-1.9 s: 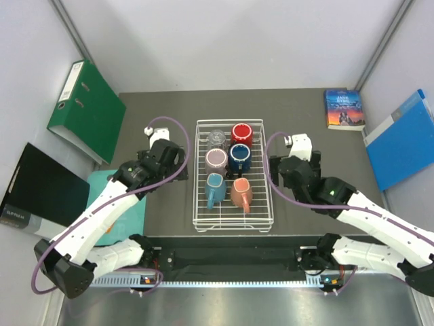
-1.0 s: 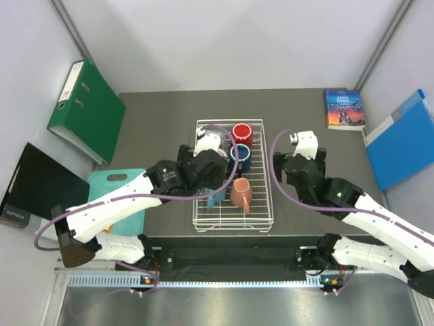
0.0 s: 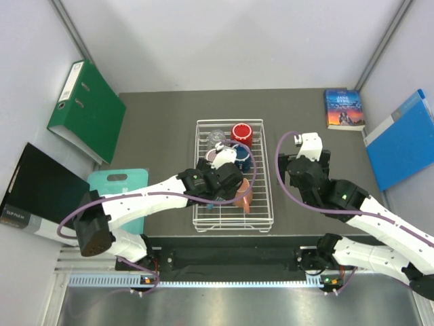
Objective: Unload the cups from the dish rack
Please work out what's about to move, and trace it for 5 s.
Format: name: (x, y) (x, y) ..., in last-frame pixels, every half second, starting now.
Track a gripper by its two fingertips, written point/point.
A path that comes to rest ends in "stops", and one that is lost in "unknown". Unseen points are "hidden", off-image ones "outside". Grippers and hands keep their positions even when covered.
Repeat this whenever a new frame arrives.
light blue floral mug: (215, 189) (215, 189) (216, 188) (216, 175) (224, 165) (234, 156) (248, 155) (248, 152) (258, 152) (304, 146) (338, 140)
robot's left gripper: (204, 181)/(228, 189) (202, 180)/(225, 185) (204, 180)/(224, 184) (203, 170)/(223, 174) (204, 153)/(227, 155) (220, 151)/(231, 146) (242, 151)/(247, 146) (244, 153)/(248, 147) (244, 148)/(248, 141) (221, 140)/(233, 128) (196, 154)/(216, 142)
robot's right gripper: (282, 167)/(311, 164) (283, 167)/(311, 163) (281, 166)/(309, 162) (280, 164)/(308, 161) (276, 152)/(305, 151) (274, 154)/(293, 151) (255, 159)/(270, 155) (243, 157)/(252, 155) (246, 153)/(248, 152) (293, 141)/(295, 141) (332, 136)/(334, 137)

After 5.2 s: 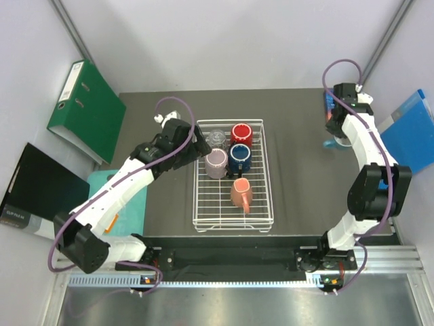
robot's left gripper: (188, 160)/(210, 149) (183, 171)/(205, 162) (183, 173)/(205, 165) (185, 176)/(207, 167) (194, 176)/(219, 175) (218, 179)/(244, 179) (239, 180)/(265, 174) (233, 185)/(258, 178) (229, 188)/(254, 180) (224, 192)/(249, 183) (224, 193)/(246, 184)
robot's right gripper: (335, 134)/(337, 135) (333, 140)/(334, 141) (331, 139)/(332, 141) (327, 127)/(339, 137) (312, 91)/(331, 104) (284, 145)/(306, 150) (288, 144)/(311, 149) (287, 148)/(311, 152) (287, 151)/(310, 155) stops

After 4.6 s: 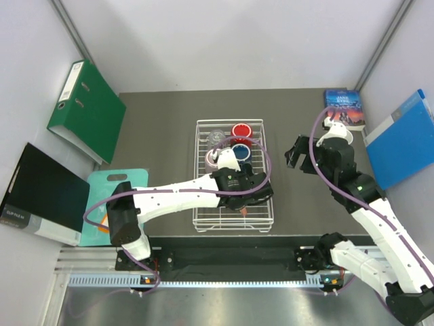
salmon orange mug: (239, 197) (239, 197) (239, 198) (239, 189) (242, 175) (251, 169) (251, 167) (248, 163) (253, 162) (256, 162) (276, 158)
robot's left gripper: (223, 192)/(248, 183) (225, 193)/(246, 185) (227, 193)/(246, 188) (230, 176)/(250, 174) (236, 166)/(245, 164) (245, 159)/(251, 160) (246, 159)/(254, 159) (242, 152)/(249, 152) (250, 154)/(254, 153) (252, 152)/(255, 152) (240, 139)/(249, 133)
robot's right gripper: (287, 153)/(310, 157) (288, 153)/(311, 157) (288, 155)/(311, 158) (297, 149)/(321, 154) (274, 148)/(286, 149) (267, 153)/(270, 153) (265, 155)/(268, 155) (265, 156)/(270, 157) (252, 156)/(254, 156) (254, 157)/(254, 157) (259, 163)/(260, 163)

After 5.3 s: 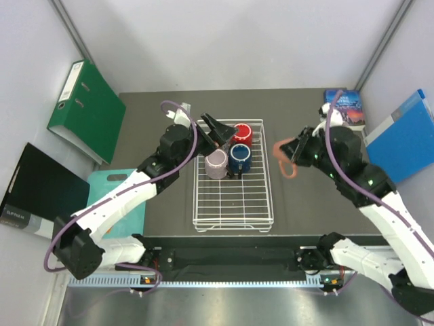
salmon orange mug: (290, 154) (329, 161) (330, 166) (334, 171) (346, 173) (346, 172) (345, 170) stops
robot's left gripper: (222, 140)/(237, 129) (193, 158)/(213, 147) (182, 166)/(204, 154) (172, 171)/(192, 157) (172, 172)/(192, 157) (172, 174)/(192, 160) (174, 175)/(195, 161) (175, 175)/(196, 162) (177, 167)/(200, 158) (184, 156)/(208, 150) (204, 159)/(227, 151)
robot's right gripper: (284, 146)/(285, 147) (315, 154)/(317, 154) (323, 159)/(324, 160) (326, 161)/(327, 162) (345, 166)/(346, 167) (344, 162)/(345, 163) (340, 160)/(344, 165) (338, 148)/(344, 155) (309, 125)/(319, 132) (268, 154)/(283, 153) (266, 155)/(283, 153)

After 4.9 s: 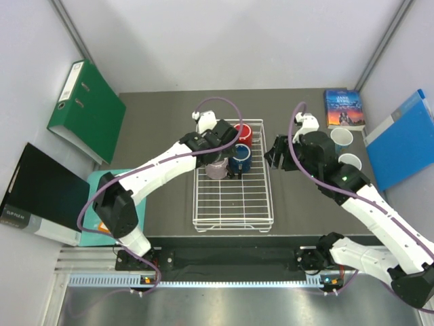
lilac mug with black handle: (216, 164) (216, 164) (219, 163) (220, 162) (219, 162) (217, 159) (220, 159) (228, 149) (232, 143) (236, 142) (238, 142)
robot's left gripper: (204, 157)/(228, 151) (204, 162)/(226, 153) (207, 163)/(228, 154) (209, 161)/(229, 153) (207, 161)/(227, 155) (206, 153)/(228, 150) (206, 155)/(227, 150) (213, 151)/(223, 139) (224, 142)/(229, 132) (226, 144)/(231, 134) (229, 145)/(232, 135)
robot's right gripper: (266, 155)/(283, 153) (266, 156)/(283, 155) (266, 160)/(284, 158) (266, 162)/(283, 160) (265, 161)/(283, 159) (265, 161)/(282, 159) (262, 160)/(278, 159) (247, 164)/(259, 162) (239, 156)/(249, 155) (241, 150)/(251, 148) (236, 148)/(244, 147)

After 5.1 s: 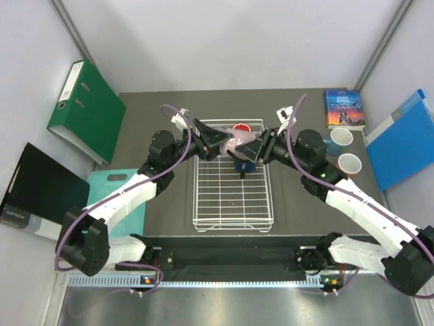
lilac mug with black handle: (239, 142) (237, 137) (251, 139) (280, 131) (297, 133) (302, 140) (300, 145) stops
robot's left gripper: (229, 146)/(233, 135) (229, 138)/(230, 127) (233, 144)/(236, 131) (214, 149)/(221, 132) (191, 152)/(202, 133) (179, 169)/(191, 151) (176, 171)/(189, 153) (177, 172)/(191, 154) (176, 172)/(190, 155) (193, 162)/(213, 150) (225, 154)/(250, 153)
robot's right gripper: (236, 147)/(243, 146) (236, 143)/(237, 143) (248, 147)/(248, 147) (274, 137)/(275, 137) (294, 124)/(295, 125) (293, 135)/(294, 136) (291, 140)/(292, 141) (290, 141)/(292, 142) (285, 134)/(296, 140) (277, 106)/(293, 114) (276, 137)/(295, 140)

